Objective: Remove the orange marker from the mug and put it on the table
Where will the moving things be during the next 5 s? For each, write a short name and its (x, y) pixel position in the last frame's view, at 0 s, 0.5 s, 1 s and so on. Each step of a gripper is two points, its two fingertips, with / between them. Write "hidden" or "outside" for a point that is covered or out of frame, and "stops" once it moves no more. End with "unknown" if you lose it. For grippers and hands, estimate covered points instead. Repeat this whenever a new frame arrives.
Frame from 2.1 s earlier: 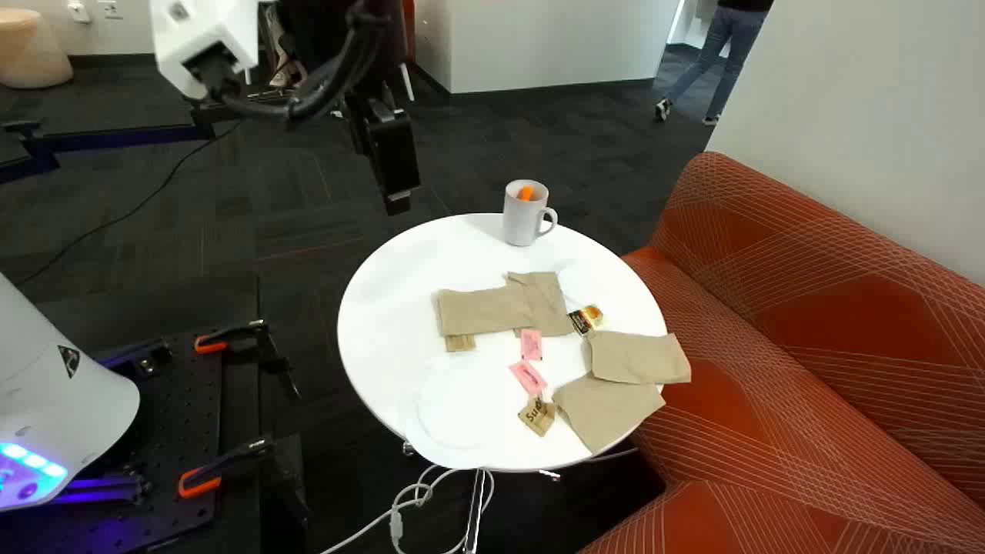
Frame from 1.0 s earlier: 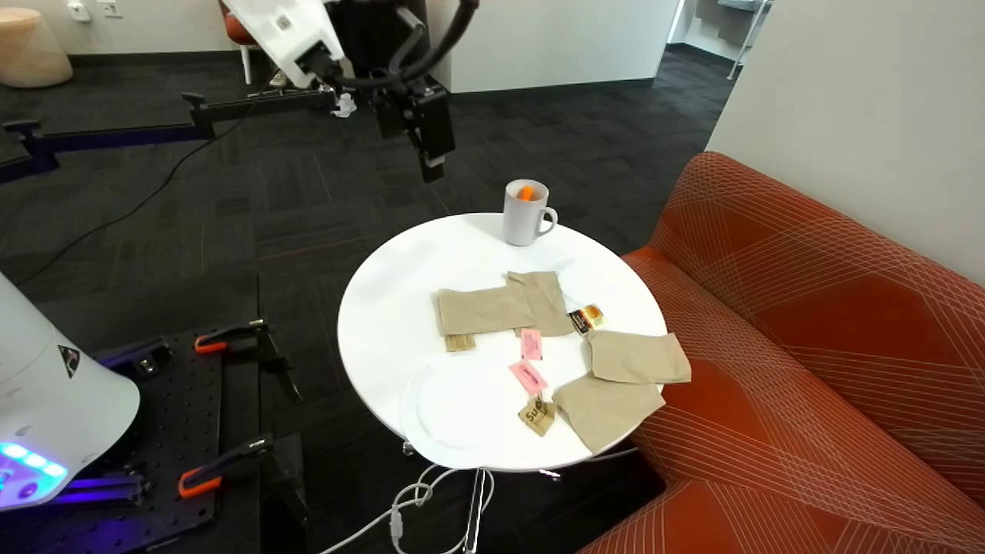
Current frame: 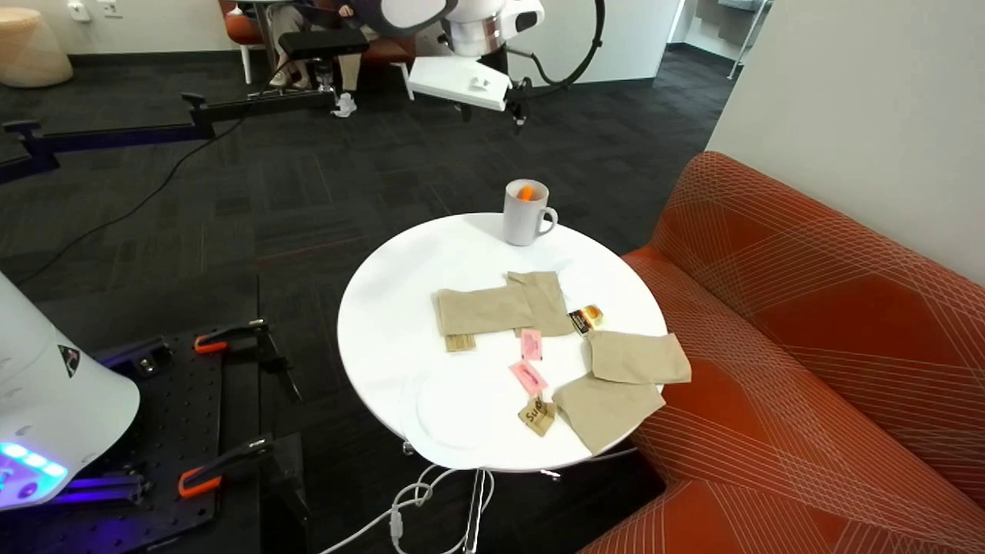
gripper: (518, 130)/(473, 120) (528, 132)/(483, 123) (527, 140)/(483, 133) (528, 150)/(492, 147) (530, 165)/(500, 162) (532, 181)/(505, 177) (531, 188)/(512, 185) (534, 195)/(515, 191) (536, 197)/(517, 194) stops

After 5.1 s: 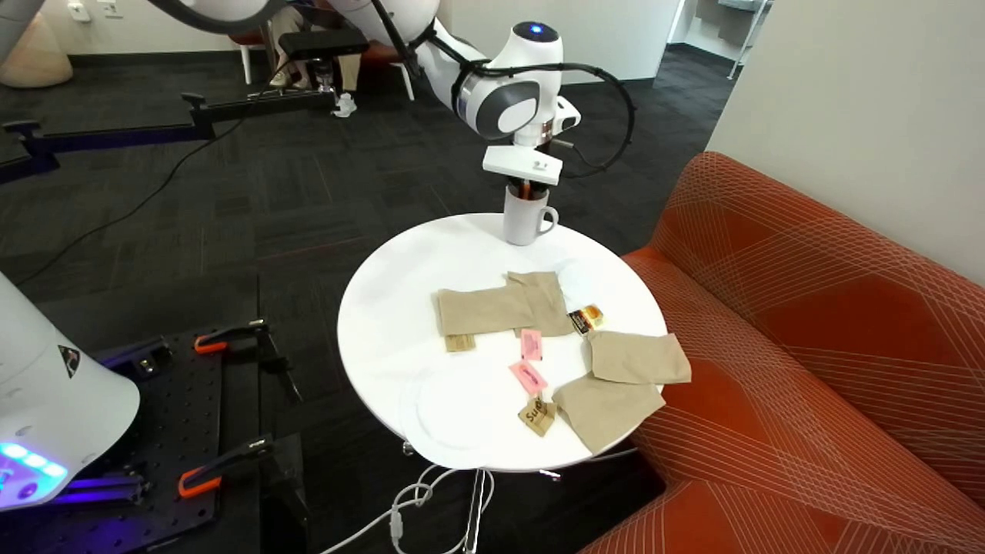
orange marker: (525, 211) (531, 189) (539, 157) (540, 120) (529, 106) (499, 146) (463, 194) (438, 222) (432, 250) (440, 269) (443, 271)
gripper: (532, 198)/(524, 197) (539, 181)/(531, 180) (549, 145)/(540, 145) (551, 92)/(542, 92) (541, 73)/(531, 74) (515, 123)/(505, 122) (471, 179)/(462, 176) (441, 213)/(433, 209) (453, 226)/(446, 222) (460, 252)/(454, 248) (468, 255)/(462, 251)

